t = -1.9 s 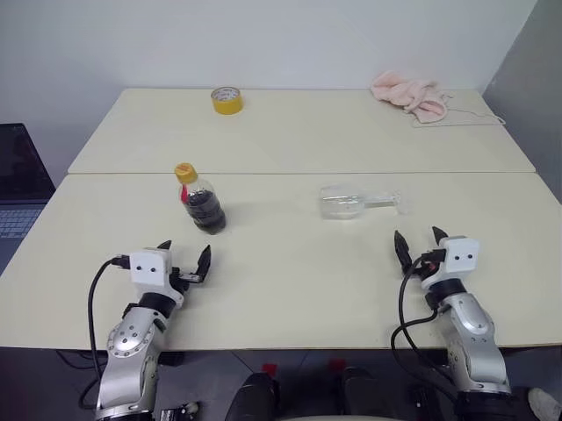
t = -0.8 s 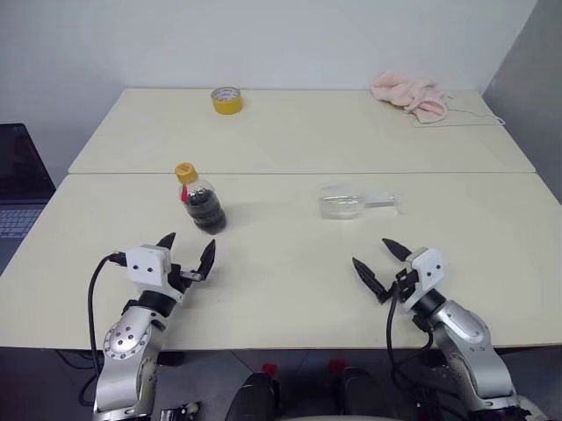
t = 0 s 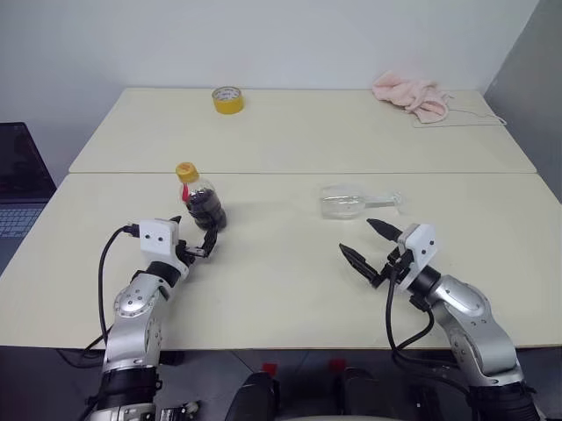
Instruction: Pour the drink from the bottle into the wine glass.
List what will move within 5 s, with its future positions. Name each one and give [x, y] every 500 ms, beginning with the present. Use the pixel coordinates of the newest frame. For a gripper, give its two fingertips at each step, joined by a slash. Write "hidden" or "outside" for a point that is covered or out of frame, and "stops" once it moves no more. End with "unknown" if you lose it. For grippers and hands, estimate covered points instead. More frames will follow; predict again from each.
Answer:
plastic bottle of dark drink: [202, 202] [202, 202] [202, 200] [205, 204] [232, 200] [260, 202] [266, 205] [266, 205] [261, 208] [256, 210] [259, 214]
yellow bottle cap: [185, 172] [185, 172] [187, 170] [193, 179] [226, 174] [256, 175] [263, 177] [264, 177] [258, 179] [251, 182] [255, 186]
left gripper: [181, 216]/[216, 220] [187, 203]/[223, 209] [192, 195]/[232, 200] [198, 198]/[228, 203] [224, 196]/[253, 203] [250, 197]/[277, 209] [256, 200]/[283, 211] [256, 200]/[283, 211] [252, 201]/[278, 212] [248, 203]/[273, 214] [251, 207]/[276, 218]
right gripper: [339, 244]/[366, 219] [336, 239]/[364, 215] [335, 237]/[364, 213] [336, 232]/[365, 208] [318, 203]/[348, 177] [259, 189]/[288, 161] [247, 185]/[278, 160] [243, 180]/[273, 156] [241, 183]/[257, 164] [238, 187]/[242, 170] [249, 196]/[261, 162]

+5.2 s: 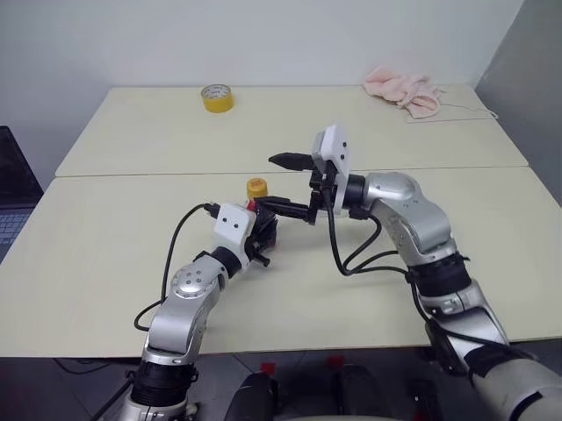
right gripper: [254, 199]/[268, 159] [243, 190]/[273, 160] [237, 187]/[266, 162] [243, 181]/[256, 169] [245, 184]/[253, 168] [246, 189]/[252, 163] [259, 196]/[270, 154] [254, 186]/[277, 148] [240, 189]/[269, 156] [237, 186]/[266, 153] [242, 185]/[271, 154]

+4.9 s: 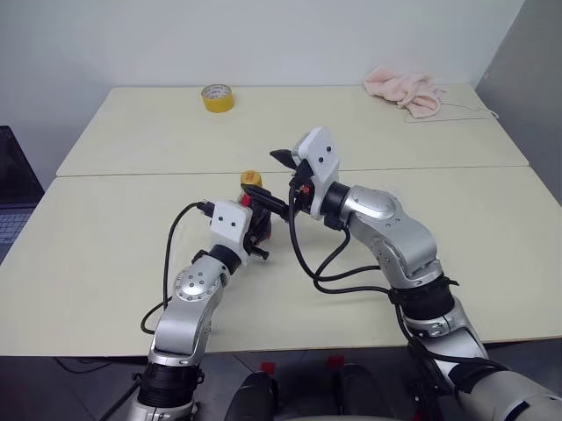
right gripper: [241, 184]/[270, 153] [248, 186]/[277, 154] [273, 184]/[300, 153] [250, 191]/[277, 157] [234, 188]/[263, 155] [238, 182]/[267, 151] [266, 183]/[292, 151] [251, 184]/[279, 152] [236, 185]/[265, 153] [241, 184]/[270, 153] [249, 186]/[277, 153]

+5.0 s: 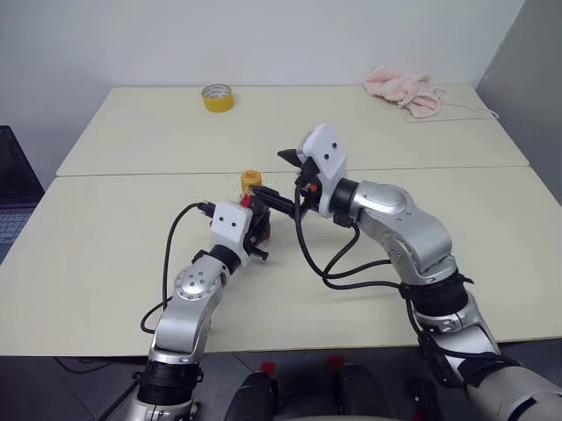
plastic bottle of dark drink: [254, 209] [253, 208] [253, 208] [253, 209] [253, 210] [252, 209] [251, 206] [250, 205] [224, 197] [205, 188] [194, 183]
yellow bottle cap: [251, 181] [250, 180] [250, 180] [251, 179] [266, 177] [302, 173] [372, 238] [391, 256] [392, 257] hidden hidden
left gripper: [246, 203]/[270, 212] [245, 203]/[270, 211] [245, 203]/[270, 211] [245, 203]/[270, 212] [245, 204]/[269, 213] [244, 203]/[269, 212] [243, 199]/[268, 207] [242, 198]/[268, 205] [215, 191]/[242, 197] [195, 183]/[222, 187] [182, 179]/[210, 182]
right gripper: [249, 186]/[277, 153] [272, 193]/[299, 161] [250, 188]/[278, 159] [237, 184]/[262, 160] [255, 178]/[266, 167] [291, 176]/[302, 164] [362, 239]/[373, 229] [379, 269]/[402, 248] [356, 242]/[378, 209] [315, 234]/[334, 197] [280, 236]/[299, 199]

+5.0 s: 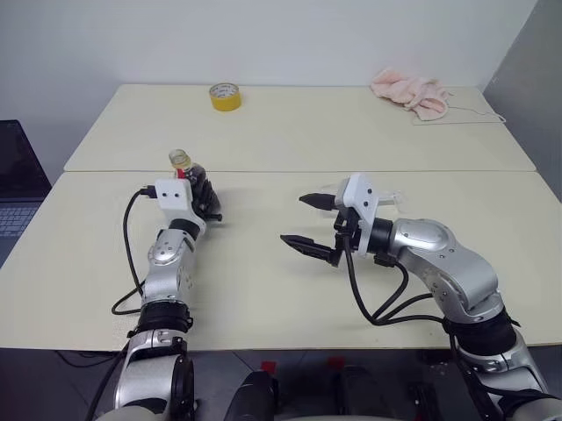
clear wine glass: [357, 202] [357, 202] [357, 202] [357, 202] [357, 202] [357, 202] [357, 202] [342, 181] [288, 196] [257, 204] [267, 218]
left gripper: [182, 179]/[210, 182] [180, 182]/[224, 184] [183, 202]/[220, 203] [213, 213]/[247, 230] [263, 212]/[290, 239] [275, 223]/[299, 252] [275, 220]/[299, 249] [261, 228]/[285, 254] [242, 238]/[267, 268] [229, 239]/[255, 268] [229, 237]/[255, 268]
right gripper: [280, 236]/[299, 199] [278, 237]/[298, 199] [286, 245]/[305, 205] [338, 235]/[362, 202] [371, 218]/[385, 183] [366, 216]/[375, 180] [371, 201]/[374, 189] [357, 187]/[361, 175] [289, 213]/[301, 207] [253, 225]/[267, 222] [253, 245]/[273, 227]

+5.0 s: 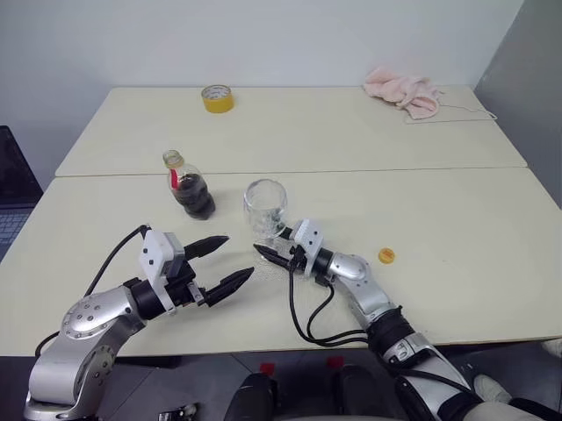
plastic bottle of dark drink: [190, 186] [190, 186] [195, 185] [198, 184] [198, 184] [198, 184] [198, 184] [203, 184] [212, 175] [223, 166] [225, 156]
left gripper: [229, 237]/[255, 268] [227, 238]/[254, 268] [210, 234]/[241, 257] [182, 223]/[219, 238] [170, 197]/[209, 208] [182, 189]/[222, 196] [184, 187]/[225, 196] [193, 187]/[221, 195] [203, 175]/[230, 184] [215, 163]/[240, 175] [217, 152]/[239, 168]
right gripper: [253, 245]/[273, 227] [253, 251]/[278, 220] [297, 251]/[319, 217] [335, 243]/[358, 206] [321, 248]/[342, 204] [320, 249]/[339, 203] [319, 248]/[337, 199] [319, 247]/[336, 195] [322, 242]/[340, 191] [320, 238]/[339, 189] [309, 241]/[328, 189]

